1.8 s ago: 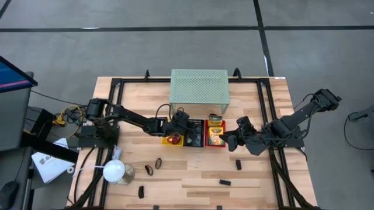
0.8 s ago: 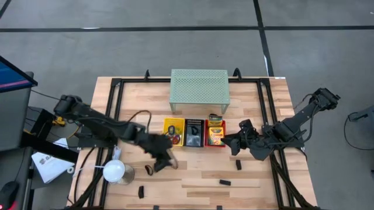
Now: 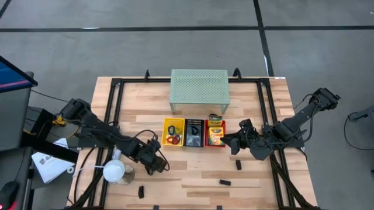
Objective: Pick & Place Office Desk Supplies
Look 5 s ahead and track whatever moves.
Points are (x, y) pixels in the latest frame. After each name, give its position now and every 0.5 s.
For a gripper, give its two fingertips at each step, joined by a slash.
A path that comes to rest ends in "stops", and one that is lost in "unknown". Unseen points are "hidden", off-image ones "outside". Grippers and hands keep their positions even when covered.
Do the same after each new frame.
robot's left gripper: (153, 159)/(161, 164) (154, 162)/(161, 166) (160, 167)/(160, 167) (178, 158)/(178, 158) (188, 124)/(188, 124) (195, 132)/(195, 132) (193, 128)/(195, 130) (196, 126)/(201, 130) (195, 129)/(199, 133) (193, 130)/(197, 134) (188, 137)/(190, 142)

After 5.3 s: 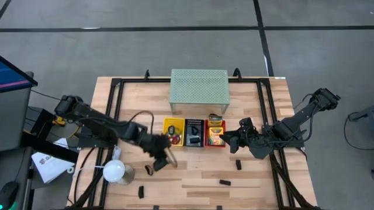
black elastic band: (149, 170) (149, 170) hidden hidden hidden hidden hidden hidden hidden hidden (196, 134)
robot's left gripper: (168, 156)/(170, 162) (153, 162)/(148, 174) (153, 165)/(147, 177) (153, 165)/(151, 173) (154, 170)/(154, 170) (181, 153)/(181, 154) (200, 137)/(200, 137) (195, 130)/(195, 131) (193, 128)/(196, 133) (195, 130)/(197, 135) (192, 140)/(192, 146)

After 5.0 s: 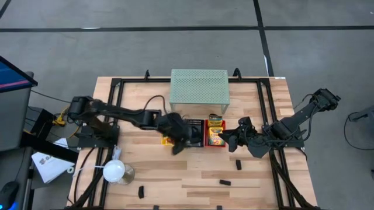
black elastic band: (141, 192) (141, 192) (141, 192) hidden hidden hidden hidden hidden hidden hidden (196, 134)
robot's left gripper: (192, 140)/(192, 146) (157, 168)/(153, 180) (149, 182)/(144, 197) (144, 184)/(139, 200) (144, 186)/(139, 200) (142, 185)/(140, 198) (142, 186)/(140, 196) (142, 190)/(142, 193) (148, 188)/(148, 188) (165, 168)/(165, 168) (191, 141)/(191, 142)

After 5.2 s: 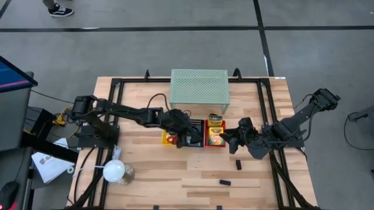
robot's left gripper: (193, 135)/(193, 135) (195, 130)/(196, 131) (195, 124)/(197, 130) (195, 119)/(197, 125) (187, 109)/(189, 116) (188, 112)/(190, 120) (188, 113)/(189, 120) (171, 134)/(173, 142) (166, 136)/(169, 144) stops
robot's right gripper: (220, 134)/(223, 130) (220, 133)/(224, 130) (220, 134)/(224, 131) (228, 150)/(233, 148) (234, 162)/(243, 161) (235, 163)/(244, 162) (240, 160)/(240, 160) (226, 158)/(226, 158) (201, 128)/(201, 128) (195, 131)/(195, 131) (192, 128)/(196, 125)

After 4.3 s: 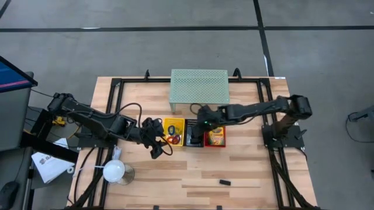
black elastic band: (225, 183) (225, 183) (225, 183) (225, 183) (225, 183) hidden hidden hidden hidden hidden (195, 137)
robot's right gripper: (198, 127)/(198, 127) (193, 130)/(195, 129) (193, 127)/(199, 122) (218, 139)/(226, 136) (226, 161)/(233, 156) (223, 183)/(227, 174) (222, 185)/(226, 176) (222, 178)/(222, 178) (201, 143)/(201, 143) (195, 131)/(195, 131) (189, 128)/(195, 125)

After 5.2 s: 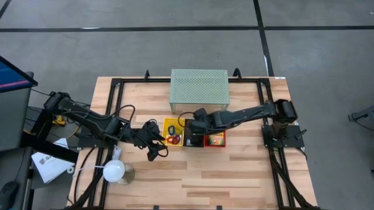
red basket with crayon boxes: (216, 134) (216, 134) (216, 134) (216, 134) (216, 134) (216, 134) (217, 133) (218, 135) (224, 135) (221, 107) (223, 87)
robot's right gripper: (193, 128)/(201, 124) (224, 130)/(234, 130) (226, 134)/(233, 135) (224, 132)/(232, 132) (223, 133)/(230, 133) (223, 135)/(228, 135) (224, 134)/(225, 134) (225, 135)/(225, 135) (231, 136)/(231, 136) (229, 109)/(229, 109) (230, 90)/(230, 90)

